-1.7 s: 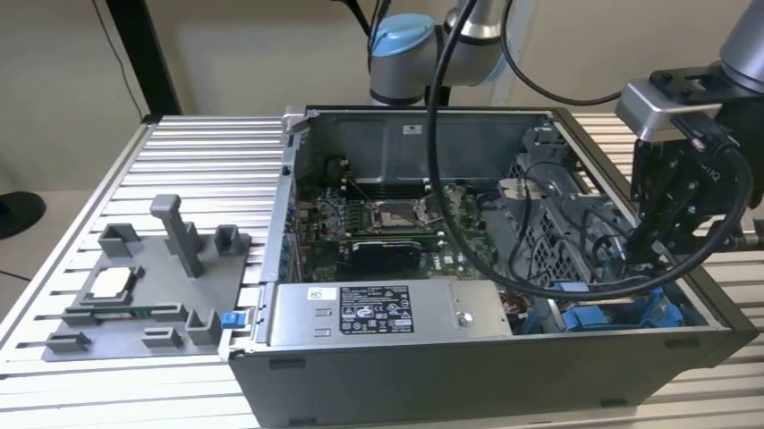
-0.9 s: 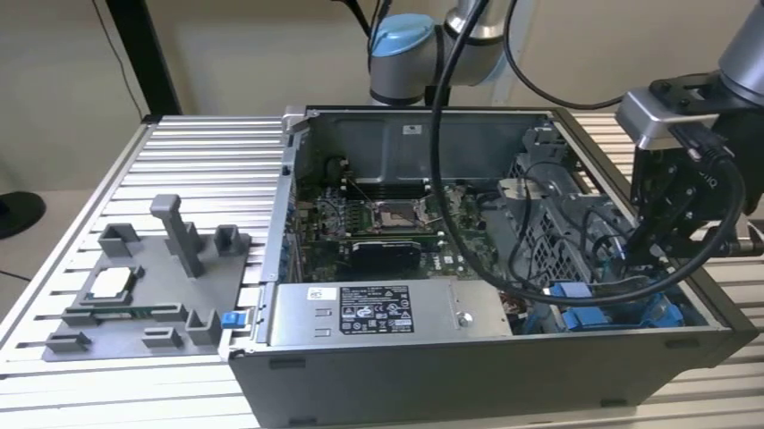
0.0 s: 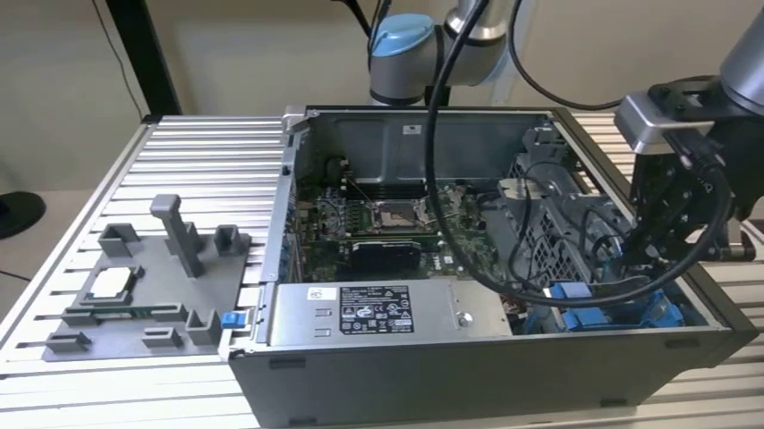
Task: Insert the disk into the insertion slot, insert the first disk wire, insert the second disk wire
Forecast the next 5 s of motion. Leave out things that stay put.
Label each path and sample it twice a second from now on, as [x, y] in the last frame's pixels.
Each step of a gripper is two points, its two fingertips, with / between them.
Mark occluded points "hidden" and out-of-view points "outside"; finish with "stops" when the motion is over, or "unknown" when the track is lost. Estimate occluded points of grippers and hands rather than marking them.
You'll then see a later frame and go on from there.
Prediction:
gripper: [634, 253]/[634, 253] [638, 261]/[638, 261] [634, 267]/[634, 267] [633, 269]/[633, 269] stops

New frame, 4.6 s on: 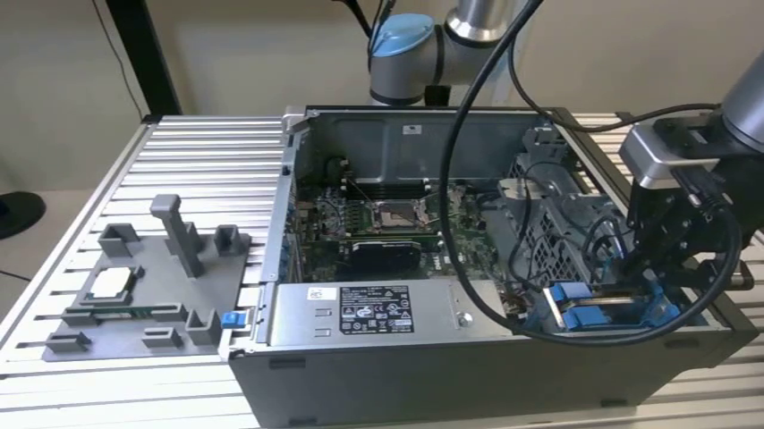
blue disk data cable: [609, 251] [609, 251] [609, 252] [609, 253] [609, 253] [610, 253] [618, 253] [622, 254] stops
gripper: [630, 274]/[630, 274] [630, 274]/[630, 274] [629, 276]/[629, 276] [628, 278]/[628, 278] [626, 280]/[626, 280] [630, 275]/[630, 275] [640, 261]/[640, 261] [644, 255]/[644, 255] [647, 255]/[647, 255] [659, 254]/[659, 254] [672, 253]/[672, 253]

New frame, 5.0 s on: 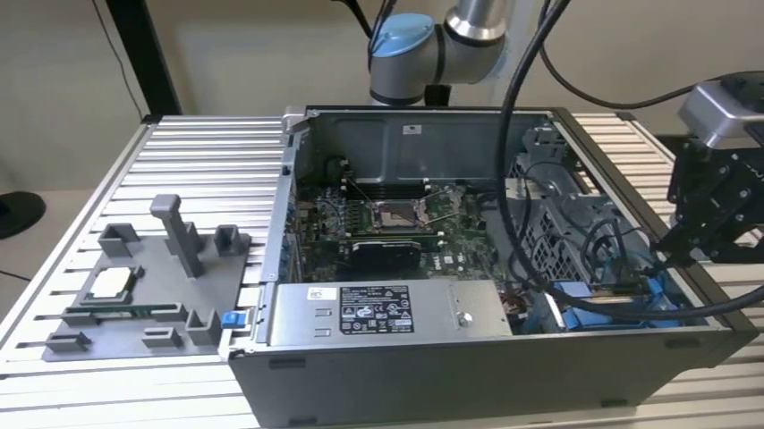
gripper: [672, 253]/[672, 253] [683, 253]/[683, 253] [692, 252]/[692, 252] [692, 252]/[692, 252] [688, 252]/[688, 252] [680, 252]/[680, 252] [673, 252]/[673, 252] [678, 252]/[678, 252] [681, 253]/[681, 253] [678, 254]/[678, 254] [675, 255]/[675, 255]

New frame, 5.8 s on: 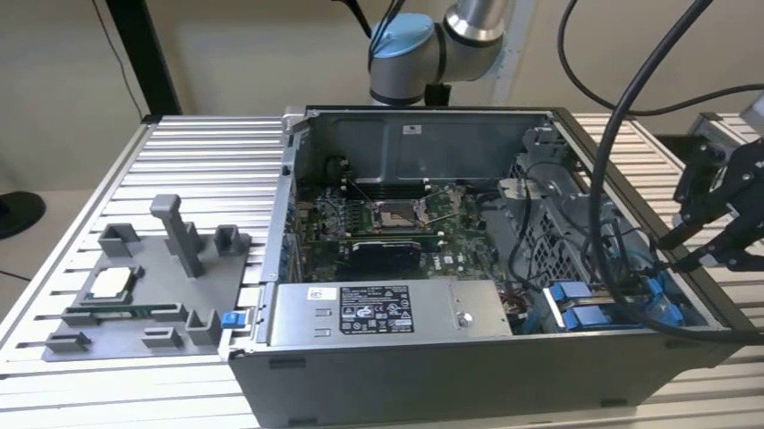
gripper: [657, 213]/[711, 287] [654, 214]/[708, 287] [652, 213]/[704, 287] [649, 202]/[694, 277] [649, 200]/[692, 276] [653, 204]/[696, 282] [662, 212]/[706, 294] [665, 219]/[710, 303] [663, 217]/[705, 300] [661, 216]/[700, 300] [659, 215]/[695, 298]

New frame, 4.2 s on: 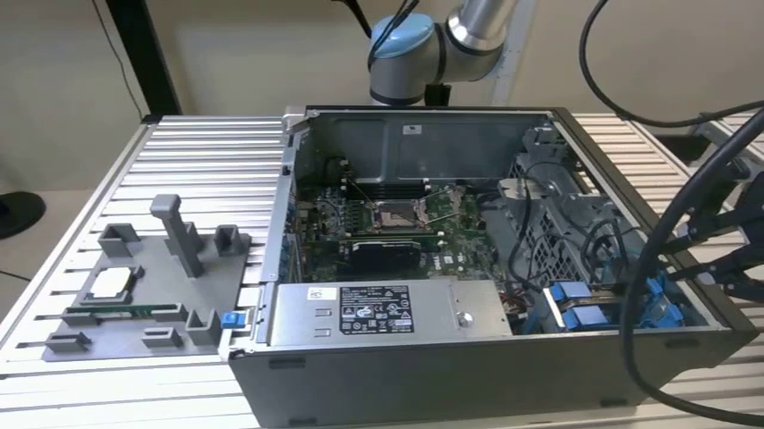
gripper: [662, 216]/[703, 300] [660, 216]/[698, 300] [658, 215]/[693, 298] [657, 217]/[691, 300] [654, 214]/[685, 297] [655, 256]/[655, 256] [654, 256]/[654, 256] [654, 256]/[654, 256] [655, 255]/[655, 255] [656, 248]/[656, 248] [654, 243]/[654, 243]

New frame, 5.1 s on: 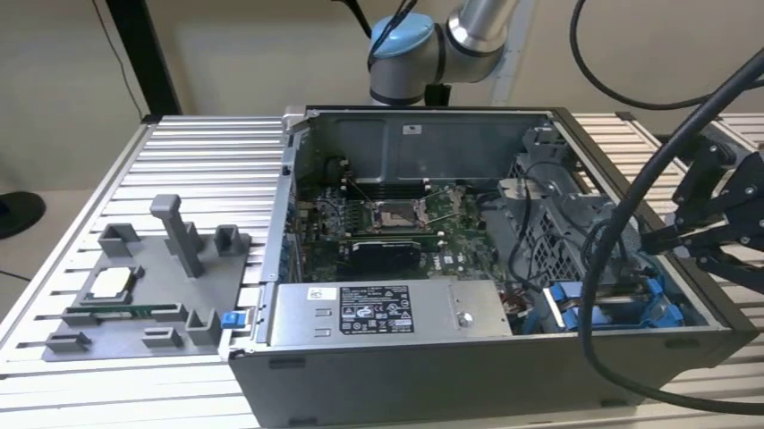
black disk power cable: [617, 228] [612, 229] [607, 231] [603, 232] [598, 234] [595, 236] [593, 239] stops
gripper: [651, 242]/[651, 242] [639, 242]/[639, 242] [626, 243]/[626, 243] [613, 246]/[613, 246] [612, 253]/[612, 253] [615, 262]/[615, 262] [615, 267]/[615, 267] [608, 271]/[608, 271] [612, 274]/[612, 274] [611, 271]/[611, 271] [614, 279]/[614, 279]

